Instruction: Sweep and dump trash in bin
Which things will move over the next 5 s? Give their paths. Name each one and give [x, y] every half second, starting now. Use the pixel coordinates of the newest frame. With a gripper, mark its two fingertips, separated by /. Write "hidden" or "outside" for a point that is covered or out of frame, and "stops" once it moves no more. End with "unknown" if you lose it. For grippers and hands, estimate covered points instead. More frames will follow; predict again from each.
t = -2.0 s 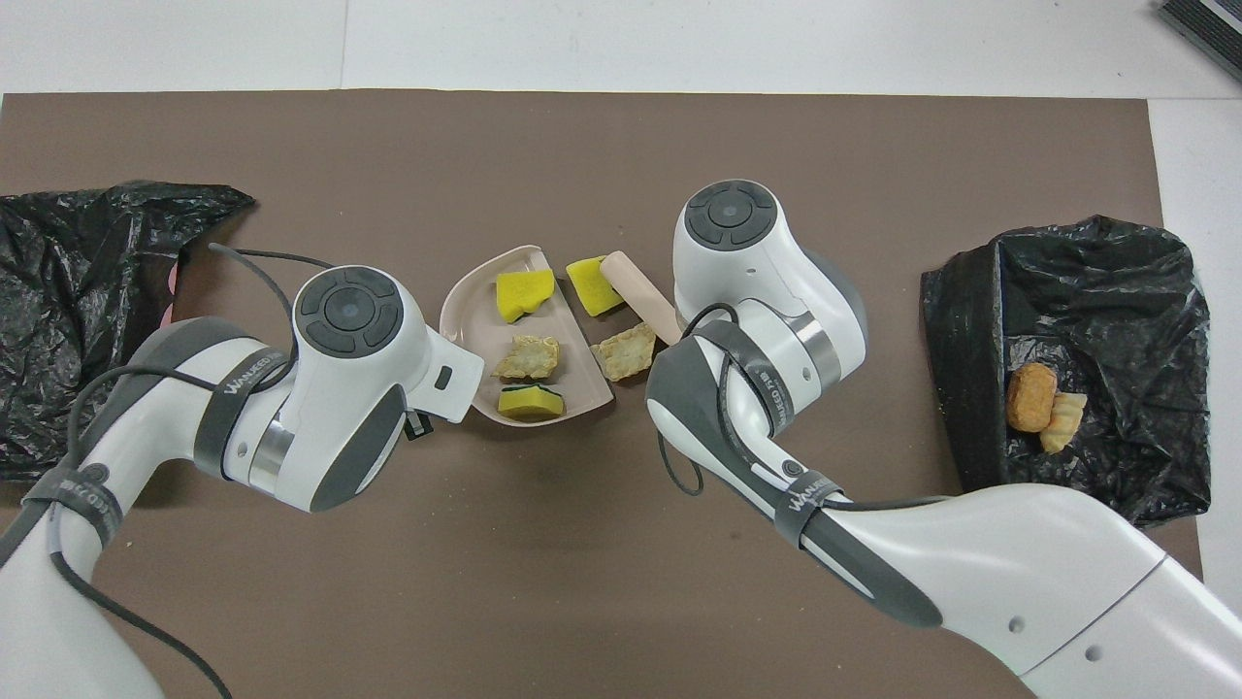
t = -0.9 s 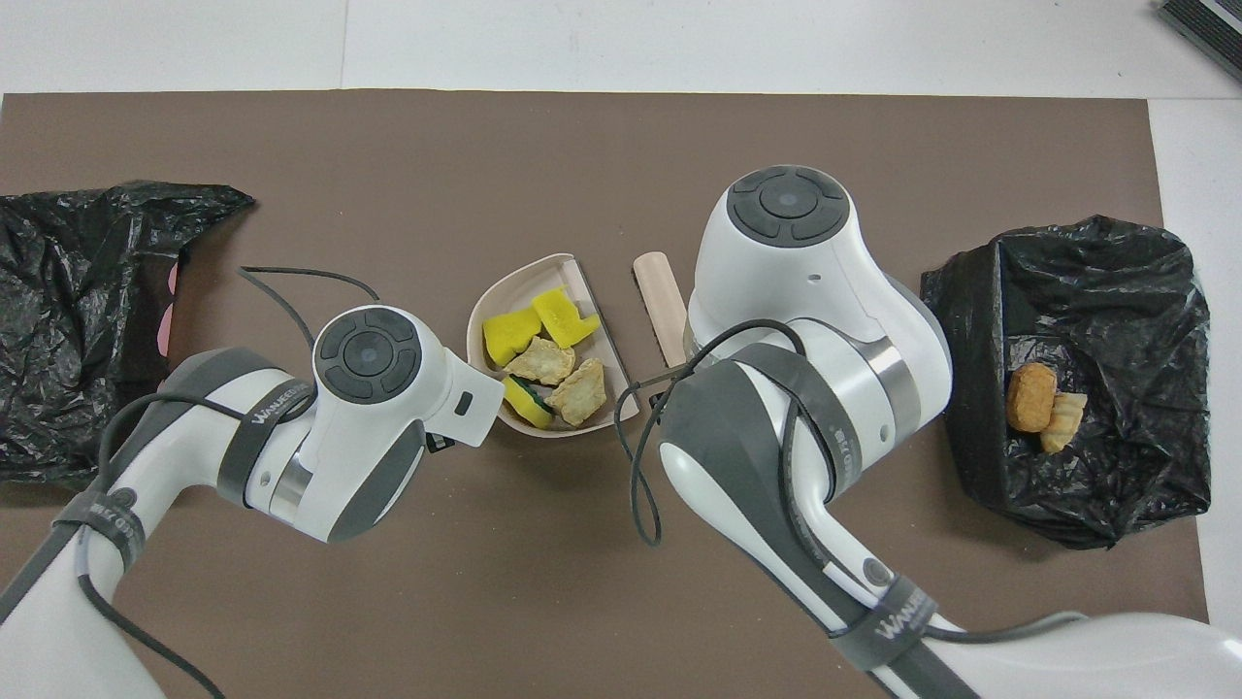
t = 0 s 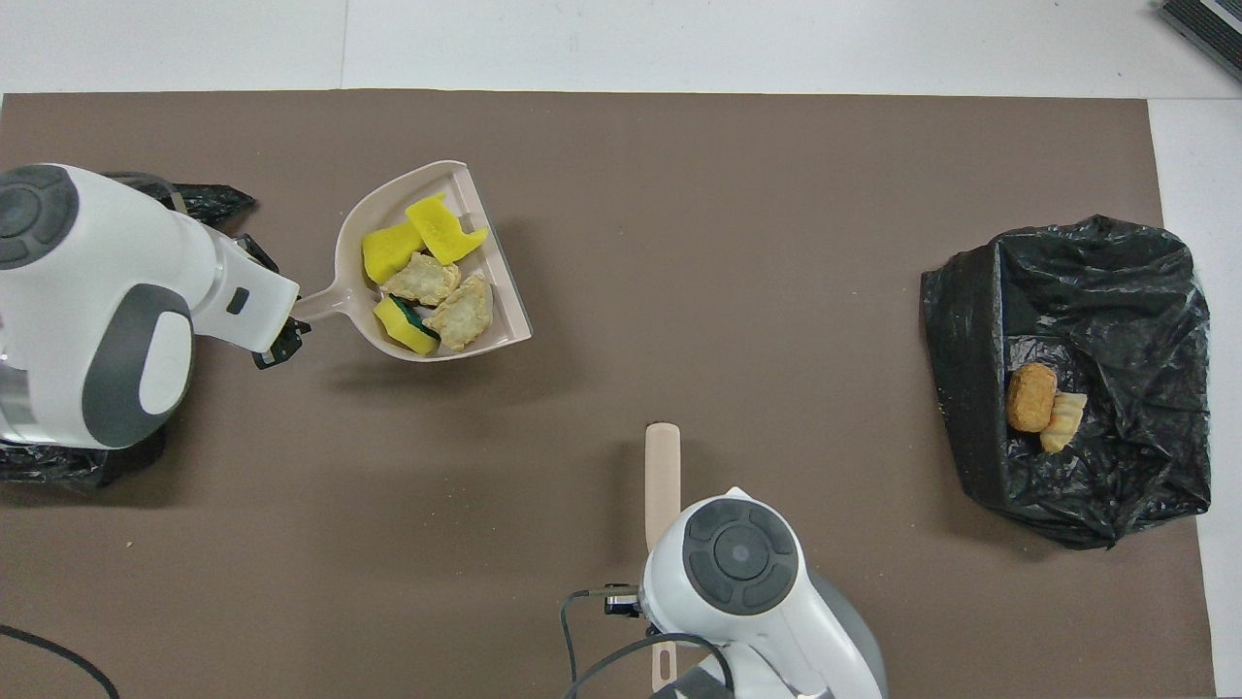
beige dustpan: [419, 268] [283, 237] [161, 262] [40, 303] [0, 325] [0, 326] hidden hidden hidden [27, 305] [222, 292]
beige hand brush: [664, 551] [639, 567] [631, 567] stops
yellow sponge piece: [392, 249] [258, 217] [131, 240] [10, 270] hidden hidden hidden hidden hidden hidden hidden
yellow sponge piece: [444, 229] [310, 194] [184, 223] [58, 268] [17, 293] [4, 295] hidden [87, 305] hidden hidden hidden
yellow and green sponge piece: [406, 324] [270, 299] [138, 326] [10, 363] hidden hidden hidden hidden hidden hidden hidden
pale tan food chunk: [421, 280] [287, 250] [159, 276] [30, 316] [0, 340] hidden [3, 364] [8, 417] stops
pale tan food chunk: [460, 313] [328, 285] [199, 316] [65, 363] [12, 381] [4, 375] [32, 386] [58, 396] stops
robot's left gripper: [297, 324]/[288, 299] [151, 297]/[144, 271] [19, 310]/[14, 283] outside outside outside outside outside outside outside [90, 357]/[72, 329]
robot's right gripper: [675, 608]/[653, 608] [651, 618]/[630, 619] [644, 616]/[623, 617] [664, 577]/[596, 580] [731, 439]/[652, 436] [780, 392]/[696, 385] [958, 344]/[861, 333] [1195, 357]/[1078, 345] outside/[1142, 352] outside/[1134, 360] outside/[1143, 361]

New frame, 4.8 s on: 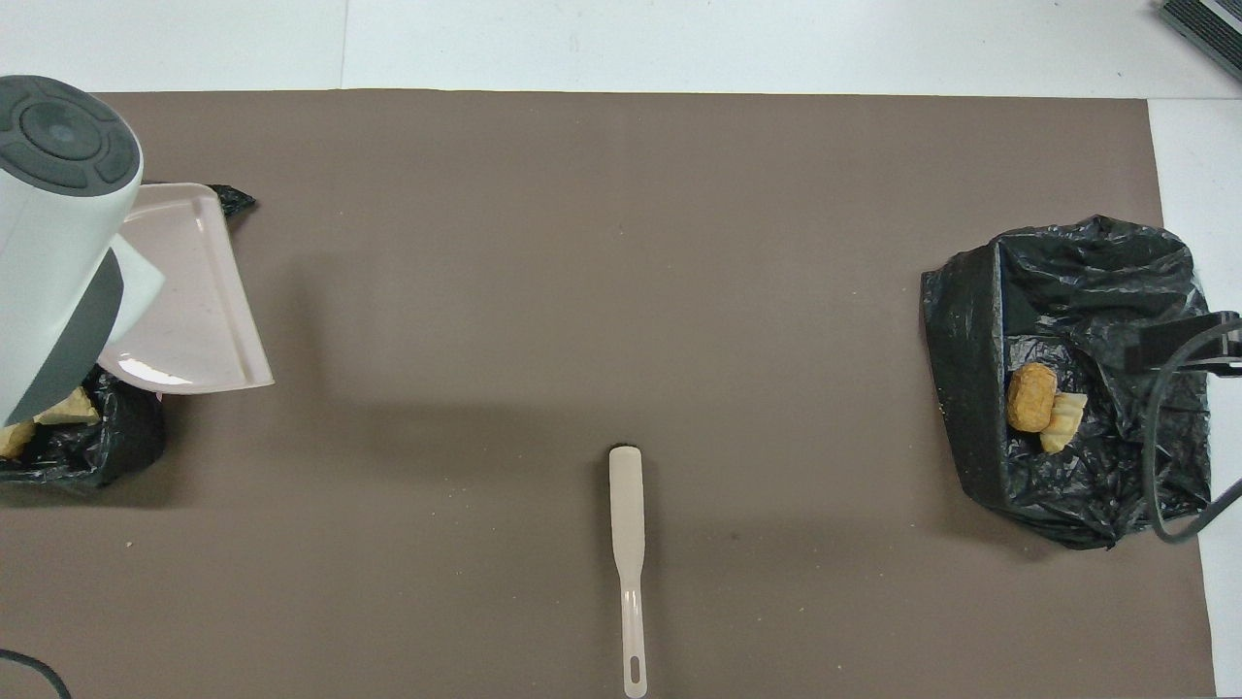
beige dustpan: [159, 295] [307, 287] [425, 281] [569, 283] [608, 284] [620, 287] stops
robot's left gripper: outside [194, 385]/[170, 364] [370, 402]/[342, 388] [569, 402]/[543, 396] [615, 382]/[590, 380] [631, 374]/[605, 373] [624, 338]/[551, 342] [512, 263]/[436, 280] [361, 239]/[280, 251] [231, 255]/[145, 254] [156, 259]/[66, 254]

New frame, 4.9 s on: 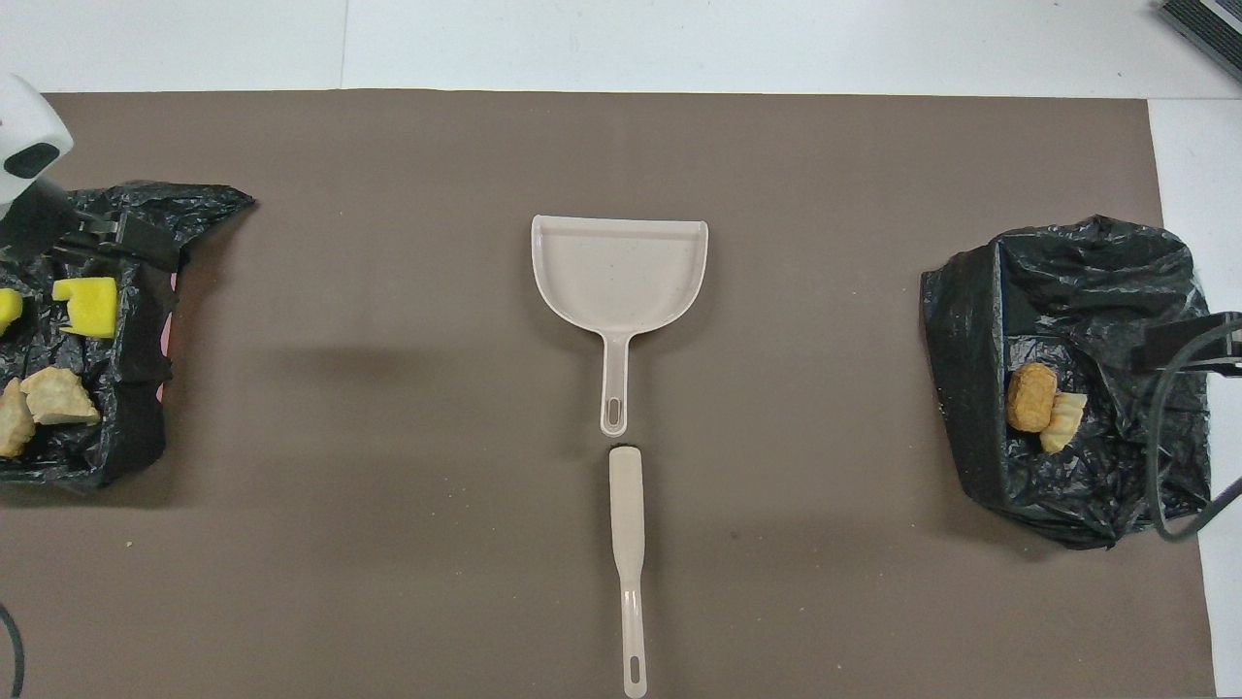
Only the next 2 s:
robot's left gripper: [162, 259]/[73, 253] [163, 264]/[72, 256] [110, 311]/[8, 306] [90, 335]/outside [89, 340]/outside

